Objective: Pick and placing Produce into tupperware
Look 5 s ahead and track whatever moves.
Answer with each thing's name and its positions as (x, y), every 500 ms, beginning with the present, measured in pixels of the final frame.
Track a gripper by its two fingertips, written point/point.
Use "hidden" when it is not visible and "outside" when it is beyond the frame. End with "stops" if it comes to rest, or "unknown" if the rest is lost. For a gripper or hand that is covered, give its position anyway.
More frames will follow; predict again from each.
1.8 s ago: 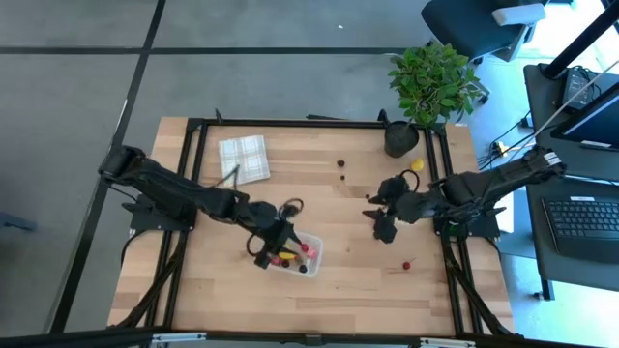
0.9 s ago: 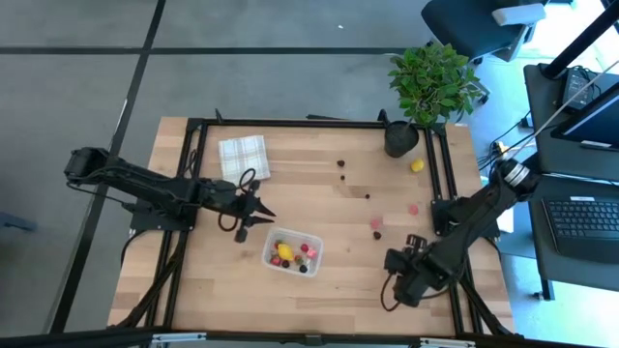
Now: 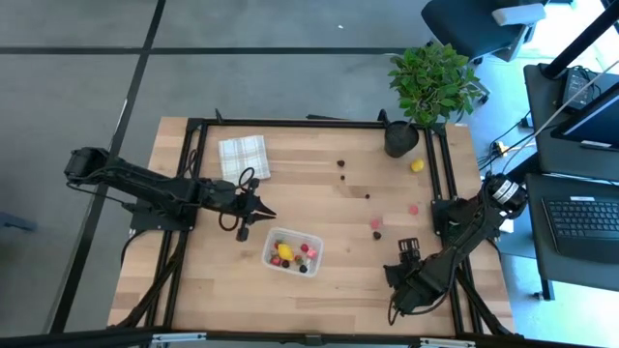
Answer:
robot's right gripper: (409, 275)/(407, 262) (410, 271)/(407, 259) (408, 271)/(407, 263) (408, 270)/(407, 265) (358, 260)/(358, 254) (301, 250)/(300, 244) (295, 250)/(294, 244) (294, 250)/(294, 241) (317, 250)/(317, 235) (369, 235)/(377, 225) (377, 236)/(386, 227)

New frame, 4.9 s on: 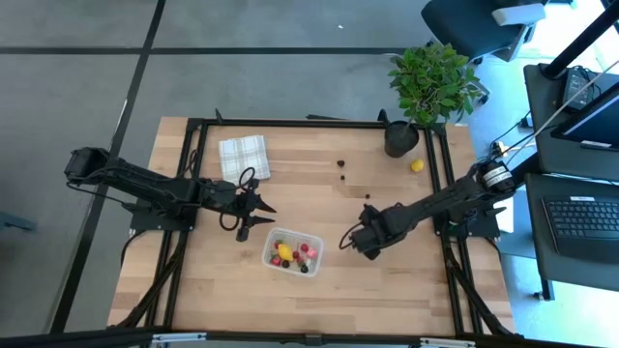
robot's right gripper: (377, 236)/(386, 227) (373, 241)/(380, 233) (373, 239)/(379, 233) (373, 240)/(377, 236) (334, 243)/(336, 238) (307, 245)/(307, 239) (305, 250)/(306, 244) (305, 252)/(305, 242) (317, 254)/(318, 242) (367, 232)/(372, 221) (366, 233)/(370, 220)

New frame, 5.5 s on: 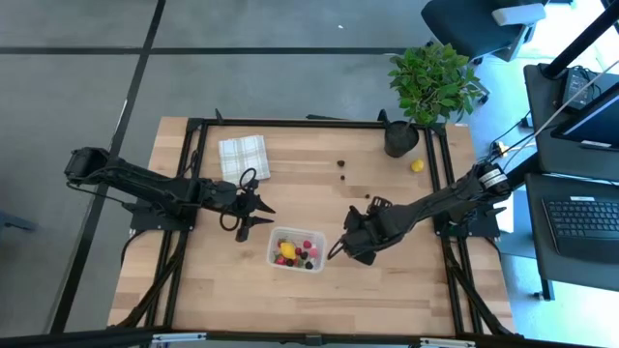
pink raspberry: hidden hidden hidden hidden hidden hidden hidden (317, 226) (303, 235) (300, 249) (299, 246)
robot's right gripper: (361, 238)/(369, 219) (369, 231)/(375, 211) (382, 228)/(387, 209) (379, 231)/(382, 212) (371, 234)/(376, 216) (372, 231)/(374, 222) (362, 229)/(363, 225) (314, 232)/(314, 227) (302, 241)/(302, 236) (304, 251)/(304, 247) (306, 253)/(306, 244)

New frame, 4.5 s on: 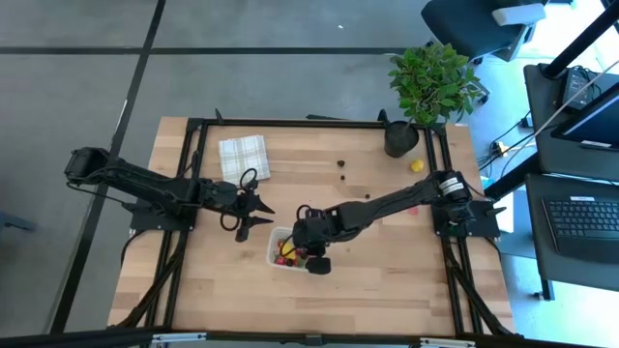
small dark blueberry: (368, 196) hidden hidden hidden hidden hidden hidden hidden hidden (315, 206) hidden
robot's right gripper: (304, 251)/(304, 247) (306, 253)/(306, 244) (317, 248)/(315, 232) (353, 207)/(355, 191) (372, 189)/(382, 181) (364, 193)/(374, 185) (364, 202)/(373, 194) (366, 199)/(369, 197) (348, 207)/(350, 205) (307, 230)/(307, 227) (303, 247)/(302, 244)

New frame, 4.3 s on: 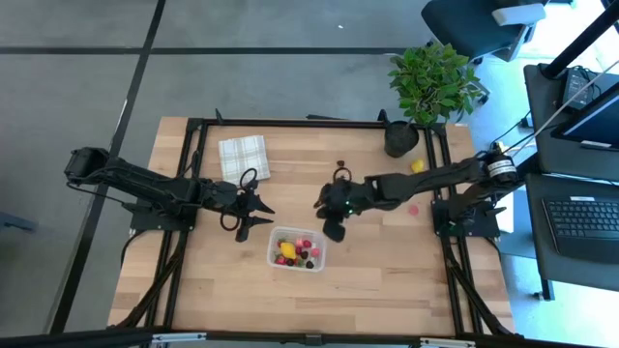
small dark blueberry: (315, 206) hidden hidden hidden hidden hidden (304, 249) stops
robot's right gripper: (318, 216)/(319, 213) (300, 245)/(300, 242) (302, 248)/(302, 243) (302, 251)/(303, 241) (306, 236)/(306, 224) (328, 187)/(330, 177) (345, 178)/(350, 170) (337, 178)/(345, 165) (337, 179)/(346, 168) (340, 183)/(347, 174) (340, 184)/(345, 176)

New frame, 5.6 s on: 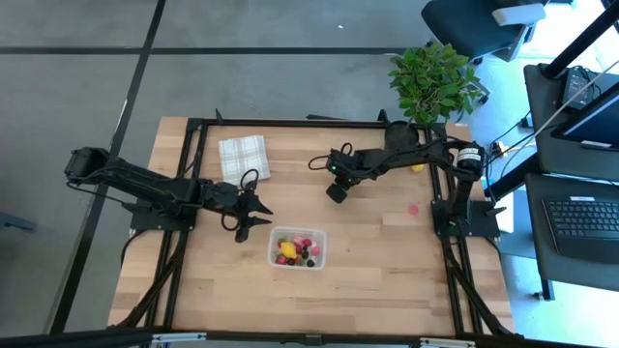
robot's right gripper: (342, 181)/(343, 179) (326, 188)/(327, 186) (302, 235)/(303, 232) (302, 245)/(303, 242) (303, 251)/(303, 242) (304, 255)/(306, 239) (319, 224)/(320, 206) (325, 173)/(330, 158) (337, 158)/(346, 147) (336, 164)/(345, 154) (335, 163)/(345, 153)

